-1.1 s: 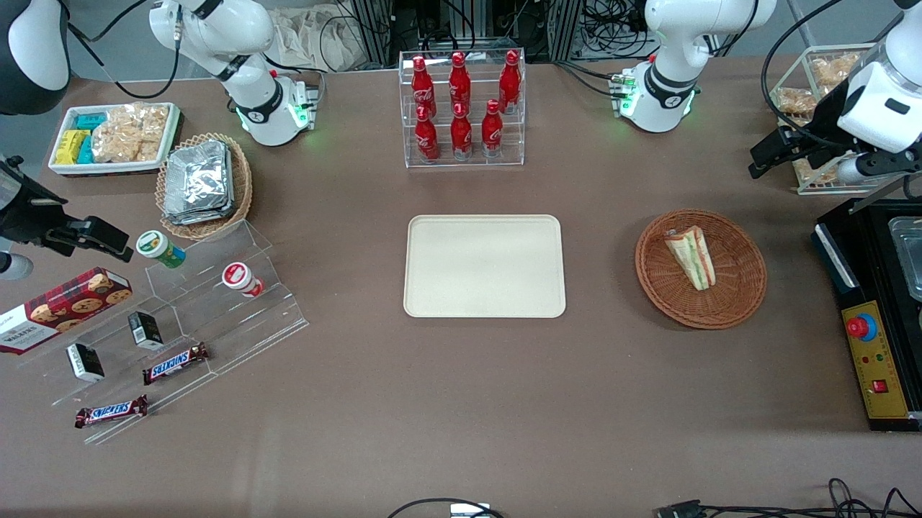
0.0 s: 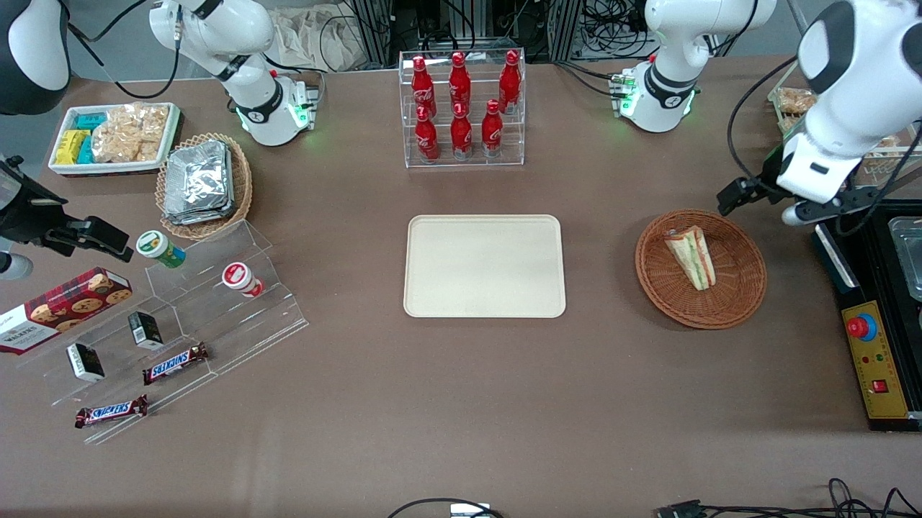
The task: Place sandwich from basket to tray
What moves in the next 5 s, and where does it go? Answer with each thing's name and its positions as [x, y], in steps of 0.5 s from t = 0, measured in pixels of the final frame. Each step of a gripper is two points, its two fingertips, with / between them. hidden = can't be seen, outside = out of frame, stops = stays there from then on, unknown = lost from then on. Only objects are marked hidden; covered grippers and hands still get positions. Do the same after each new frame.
wrapped triangular sandwich: [691, 258] [691, 258] [691, 258] [691, 258] [691, 258] [713, 236] [745, 202] [673, 196] [566, 197] [547, 233] [534, 257]
gripper: [723, 210]/[769, 199] [697, 242]/[733, 229] [677, 258]/[710, 246] [677, 258]/[703, 248] [684, 256]/[693, 253] [703, 233]/[710, 231] [756, 190]/[765, 187] [658, 182]/[667, 181] [556, 171]/[564, 171] [541, 217]/[549, 217] [533, 251]/[540, 252]

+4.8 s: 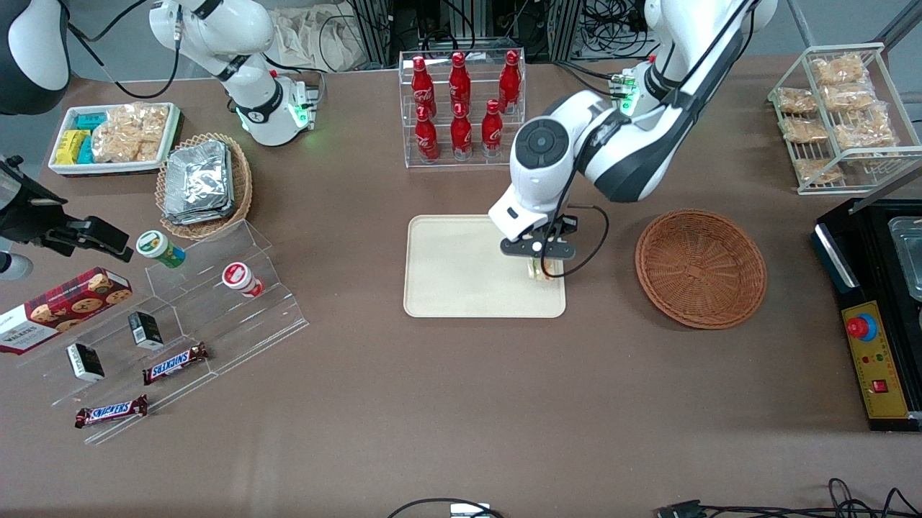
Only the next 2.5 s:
wrapped triangular sandwich: [537, 252] [530, 263] [534, 274] stops
gripper: [538, 239]/[545, 240] [530, 255]/[536, 256] [527, 263]/[534, 263] [529, 267]/[539, 267] [516, 267]/[552, 265] [534, 267]/[574, 263]

